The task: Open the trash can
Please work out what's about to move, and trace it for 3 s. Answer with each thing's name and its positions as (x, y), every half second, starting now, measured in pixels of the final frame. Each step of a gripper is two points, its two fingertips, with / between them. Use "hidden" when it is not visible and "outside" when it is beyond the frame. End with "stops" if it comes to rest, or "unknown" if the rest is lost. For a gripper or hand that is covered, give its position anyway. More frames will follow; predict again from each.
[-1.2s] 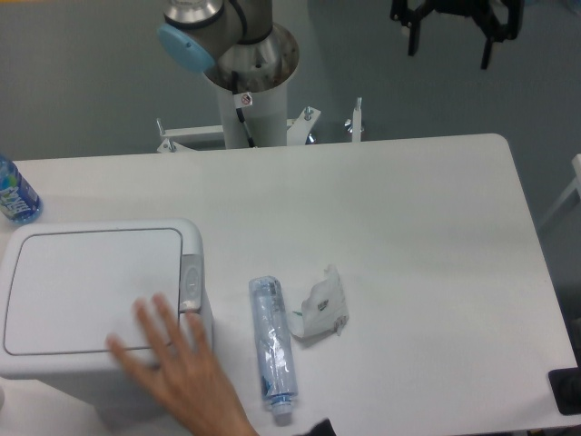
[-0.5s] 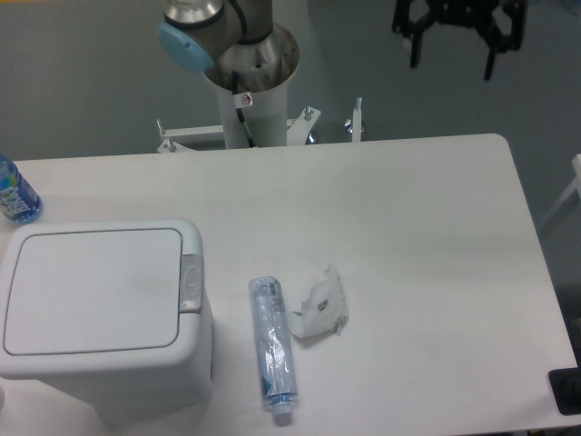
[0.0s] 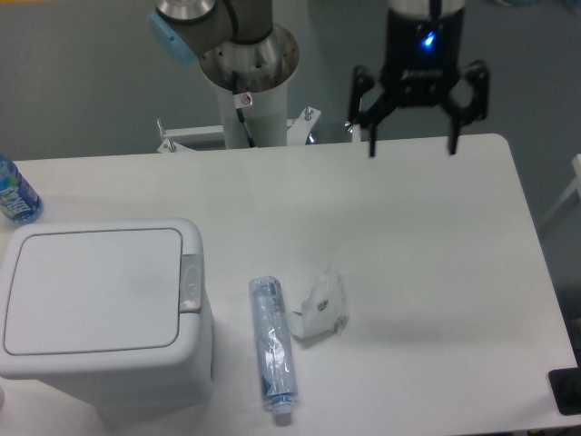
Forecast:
gripper: (451, 164)/(376, 167) (358, 222)/(291, 230) (302, 262)/(235, 266) (271, 280)/(205, 284) (265, 285)/(197, 288) (256, 290)/(190, 292) (257, 291)/(190, 293)

